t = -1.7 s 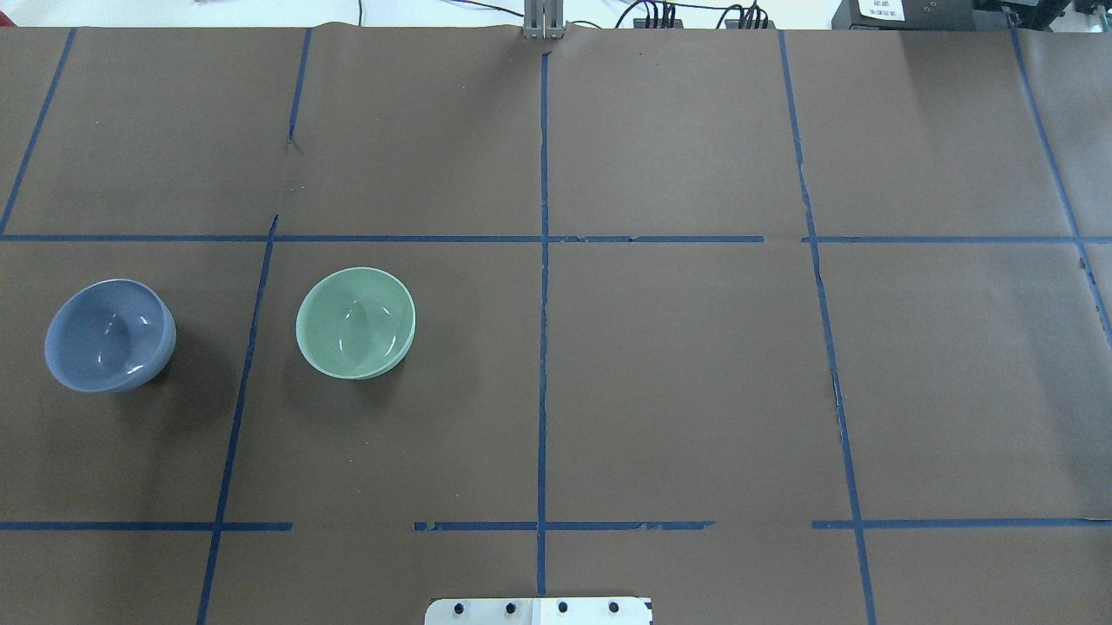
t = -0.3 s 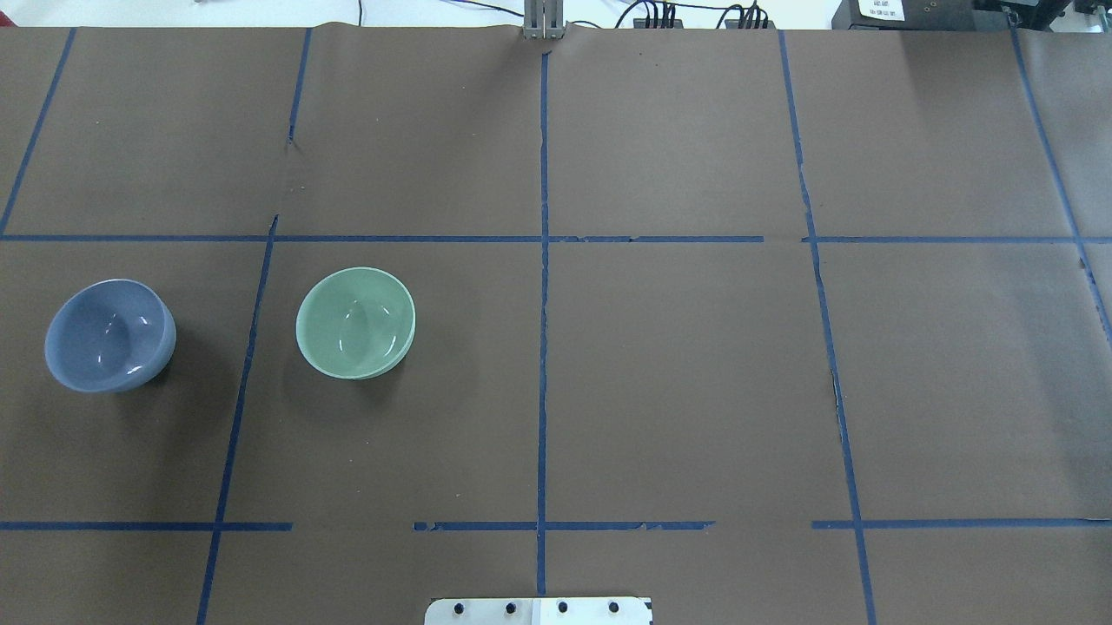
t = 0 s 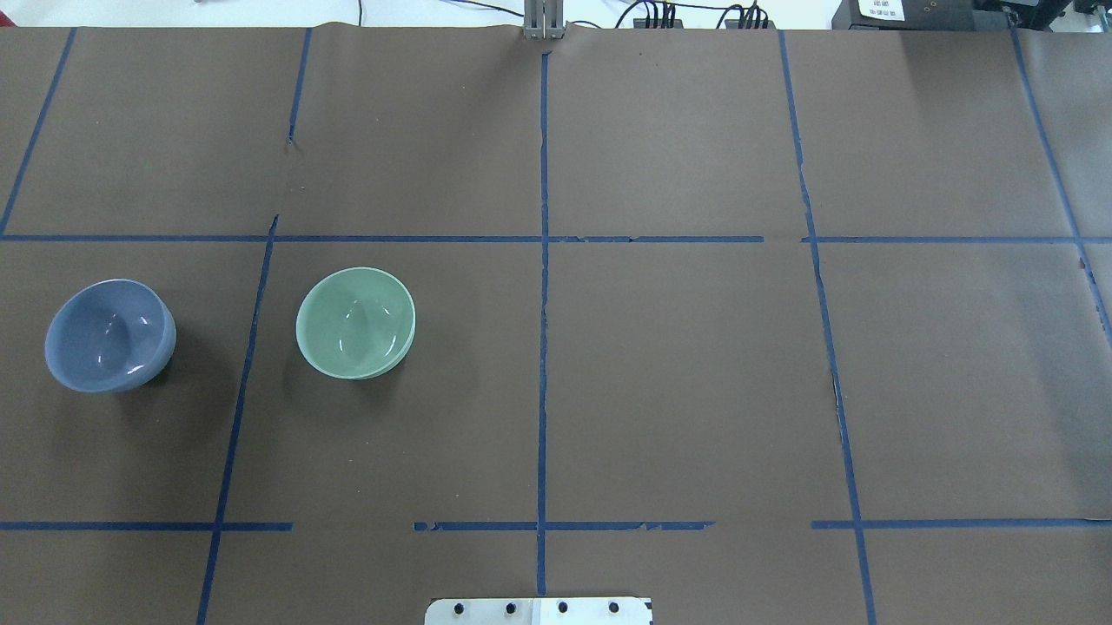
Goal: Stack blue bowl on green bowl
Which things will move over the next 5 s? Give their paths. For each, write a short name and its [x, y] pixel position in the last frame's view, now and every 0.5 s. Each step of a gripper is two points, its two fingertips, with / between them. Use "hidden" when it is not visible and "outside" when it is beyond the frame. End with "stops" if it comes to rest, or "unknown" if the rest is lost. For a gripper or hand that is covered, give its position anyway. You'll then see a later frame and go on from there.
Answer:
blue bowl: [109, 335] [109, 335] [109, 335] [109, 335] [109, 335] [81, 319] [39, 294] [7, 270] [120, 263] [307, 278] [332, 275]
black robot gripper: outside outside [77, 337]/[21, 352] [81, 342]/[30, 357] [76, 348]/[51, 356] outside outside outside [75, 283]/[61, 290] [255, 300]/[246, 305] [284, 295]/[275, 300]

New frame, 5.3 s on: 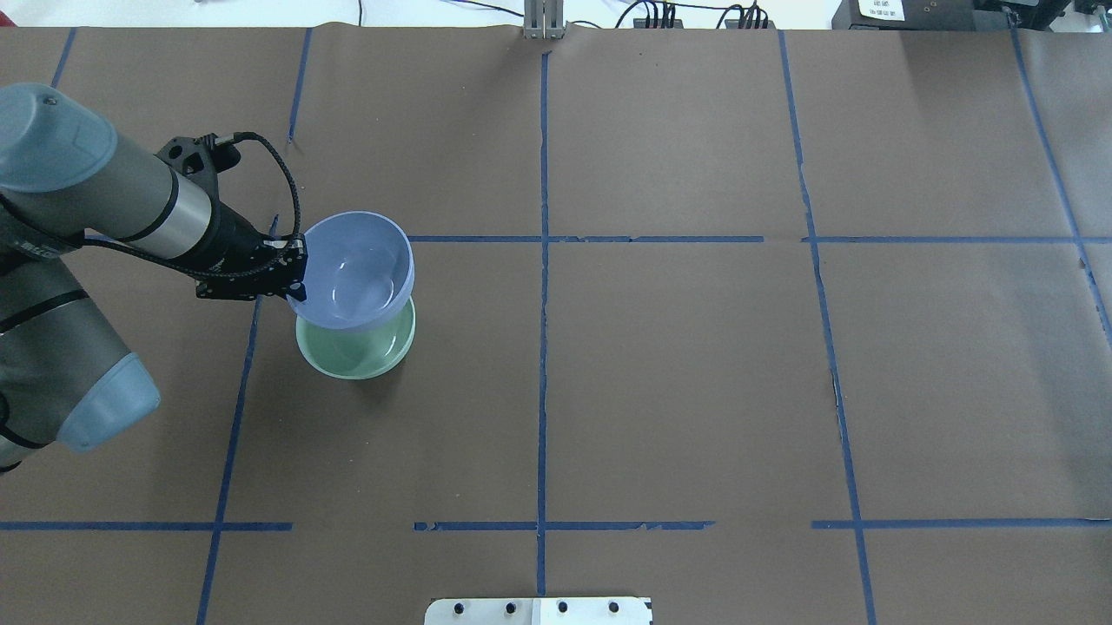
blue bowl: [349, 273] [337, 287] [335, 303] [342, 312] [351, 319] stops
black robot gripper: [304, 292]/[295, 297] [292, 306]/[283, 311] [290, 322]/[281, 325] [300, 322]/[274, 331] [305, 296]/[243, 316] [245, 227]/[169, 243] [94, 179]/[9, 184] outside outside outside outside

